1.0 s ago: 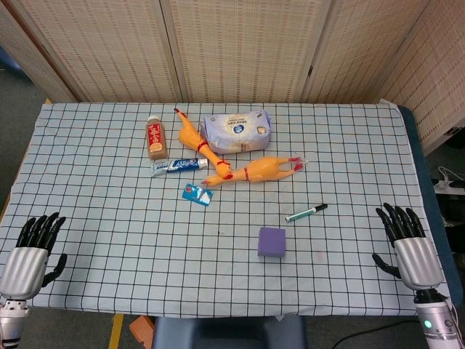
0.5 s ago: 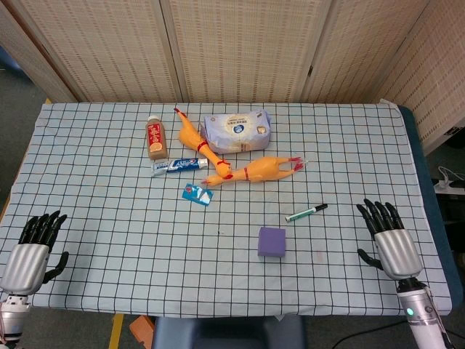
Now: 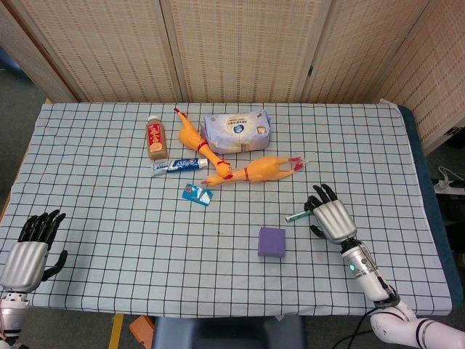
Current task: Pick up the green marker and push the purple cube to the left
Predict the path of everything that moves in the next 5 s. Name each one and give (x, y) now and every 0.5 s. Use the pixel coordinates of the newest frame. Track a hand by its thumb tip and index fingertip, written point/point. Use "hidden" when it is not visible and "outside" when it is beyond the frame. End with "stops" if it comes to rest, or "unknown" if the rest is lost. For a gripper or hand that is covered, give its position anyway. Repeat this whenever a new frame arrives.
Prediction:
green marker: (307, 212) (307, 212) (307, 212) (309, 215) (311, 217) (315, 217) (326, 237) (304, 236) (281, 229) (272, 238) (249, 242)
purple cube: (272, 242) (272, 242) (272, 242) (272, 242) (272, 242) (272, 242) (272, 242) (268, 242) (247, 241) (238, 248) (215, 253)
right robot hand: (312, 227)/(306, 207) (306, 217)/(301, 203) (304, 220)/(300, 207) (303, 221)/(300, 210) (304, 222)/(302, 213) (310, 223)/(307, 214) (320, 242)/(319, 233) (297, 242)/(296, 233) (275, 235)/(272, 225) (267, 244)/(263, 234) (244, 248)/(240, 238)

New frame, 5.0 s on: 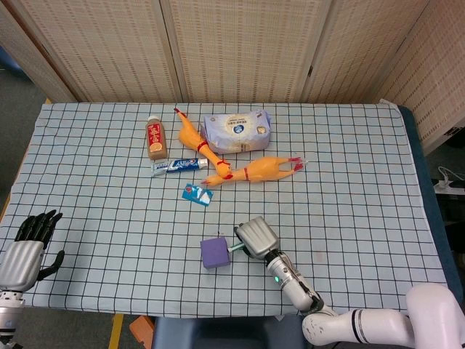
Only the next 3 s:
green marker: (249, 242) (219, 248) (192, 252) (201, 239) (273, 224) (305, 231) (307, 230)
purple cube: (215, 253) (185, 260) (160, 269) (154, 272) stops
left robot hand: (62, 252)/(62, 214) (60, 250)/(59, 212) (59, 250)/(58, 212) (57, 251)/(56, 212) (63, 253)/(64, 215) (68, 253)/(70, 216) (68, 254)/(70, 217)
right robot hand: (244, 248)/(240, 238) (214, 254)/(209, 244) (188, 257)/(182, 248) (196, 246)/(190, 236) (268, 230)/(262, 220) (303, 239)/(298, 223) (315, 245)/(303, 209)

